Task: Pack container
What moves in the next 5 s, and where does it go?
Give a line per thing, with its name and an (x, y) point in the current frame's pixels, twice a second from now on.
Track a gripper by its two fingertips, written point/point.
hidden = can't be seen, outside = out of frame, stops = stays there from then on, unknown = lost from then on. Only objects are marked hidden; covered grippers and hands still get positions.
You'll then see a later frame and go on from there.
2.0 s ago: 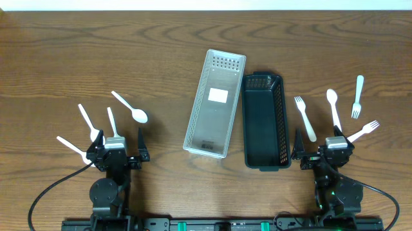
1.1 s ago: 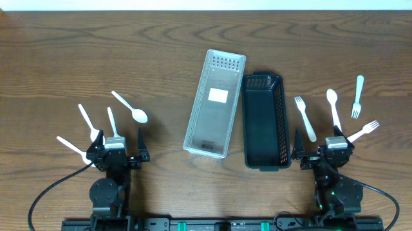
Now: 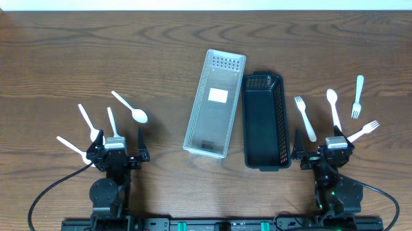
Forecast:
clear perforated basket: (215, 103) (215, 103) (215, 103) (215, 103) (215, 103) (215, 103) (215, 103) (212, 103) (208, 104) stops
black perforated basket: (265, 121) (265, 121) (265, 121) (265, 121) (265, 121) (265, 121) (265, 121) (263, 121) (258, 121) stops
robot's left gripper: (103, 131)/(138, 129) (103, 131)/(138, 129) (103, 131)/(138, 129) (103, 131)/(138, 129) (103, 132)/(138, 130) (98, 122)/(134, 120) (101, 111)/(137, 109) (102, 115)/(137, 113) stops
robot's right gripper: (297, 129)/(332, 127) (297, 129)/(332, 127) (297, 129)/(332, 127) (299, 129)/(335, 127) (300, 128)/(334, 129) (311, 88)/(350, 91) (302, 87)/(304, 87) (287, 98)/(292, 98) (272, 85)/(277, 85) (275, 83)/(282, 83) (303, 102)/(303, 102)

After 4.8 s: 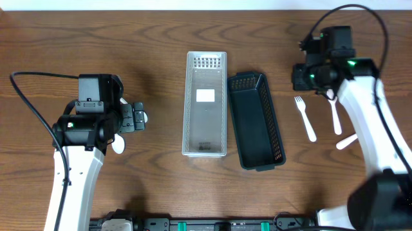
black perforated basket: (256, 121) (256, 121) (254, 122) (249, 122) (246, 123) (246, 123) (246, 123) (246, 121) (246, 112) (247, 109) (247, 109)
robot's right gripper: (295, 80)/(297, 80) (294, 125)/(296, 126) (286, 156)/(287, 157) (270, 154)/(271, 155) (275, 146)/(278, 146) (262, 151)/(262, 151) (247, 179)/(247, 179) (246, 187)/(247, 187) (244, 176)/(247, 174) (243, 173)/(245, 172) (241, 129)/(266, 122)

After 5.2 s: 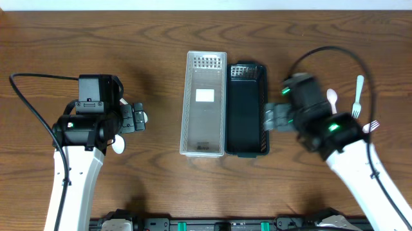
white plastic fork: hidden (305, 119) (305, 119) (305, 119) (305, 119) (305, 119) (305, 119) (302, 106) (262, 95) (251, 102) (250, 115)
robot's right gripper: (271, 110)/(305, 109) (302, 109)/(334, 106) (289, 113)/(317, 108) (286, 108)/(308, 102) (290, 109)/(306, 105) (294, 109)/(302, 107) (296, 109)/(301, 107) (296, 100)/(302, 98) (257, 66)/(263, 67) (244, 95)/(253, 96) (261, 57)/(294, 60)

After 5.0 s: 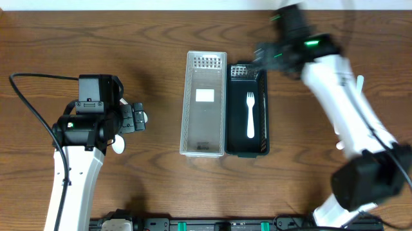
white plastic spoon: (334, 112) (334, 112) (334, 112) (334, 112) (334, 112) (334, 112) (327, 99) (308, 85) (261, 92) (249, 109) (247, 109)
robot's right gripper: (261, 57)/(294, 60) (333, 80)/(365, 86) (320, 98)/(349, 101) (323, 100)/(341, 102) (325, 95)/(340, 97) (327, 96)/(337, 97) (326, 97)/(335, 98) (301, 48)/(310, 48) (247, 76)/(256, 77) (238, 86)/(258, 85) (335, 48)/(361, 59)

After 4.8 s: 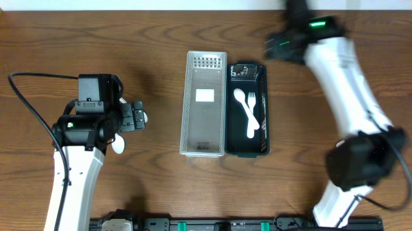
white plastic spoon: (247, 109) (247, 109) (247, 109) (247, 109) (247, 109) (247, 109) (247, 109) (247, 109) (247, 109) (242, 114) (237, 118)
mint green plastic fork: hidden hidden (358, 97) (358, 97) (358, 97) (358, 97) (353, 88) (289, 57) hidden hidden (242, 102)
robot's right gripper: (273, 51)/(296, 54) (364, 85)/(389, 101) (359, 99)/(382, 113) (346, 97)/(370, 109) (347, 102)/(364, 111) (351, 105)/(359, 109) (347, 103)/(353, 106) (282, 60)/(289, 61) (244, 96)/(250, 97) (241, 99)/(255, 100) (323, 61)/(342, 79)

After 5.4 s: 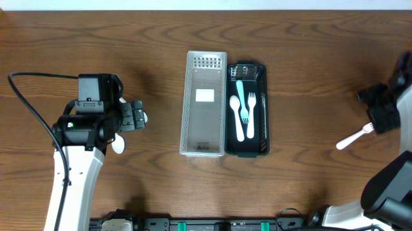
white plastic fork: (358, 135) (358, 135) (358, 135) (358, 136) (359, 138) (345, 113) (284, 84) (253, 101) (249, 106) stops
robot's left gripper: (102, 115)/(137, 112) (102, 115)/(137, 112) (102, 115)/(137, 112) (101, 113)/(137, 110) (101, 113)/(137, 110) (102, 113)/(137, 110) (102, 113)/(137, 110) (102, 113)/(137, 110) (100, 109)/(136, 105) (116, 111)/(143, 95) (119, 115)/(141, 97)
robot's right gripper: (364, 103)/(375, 127) (370, 125)/(378, 149) (359, 131)/(369, 151) (360, 132)/(366, 145) (362, 137)/(364, 141) (352, 116)/(354, 117) (278, 72)/(281, 73) (248, 93)/(258, 93) (247, 65)/(260, 64) (308, 53)/(324, 58) (304, 73)/(319, 78)

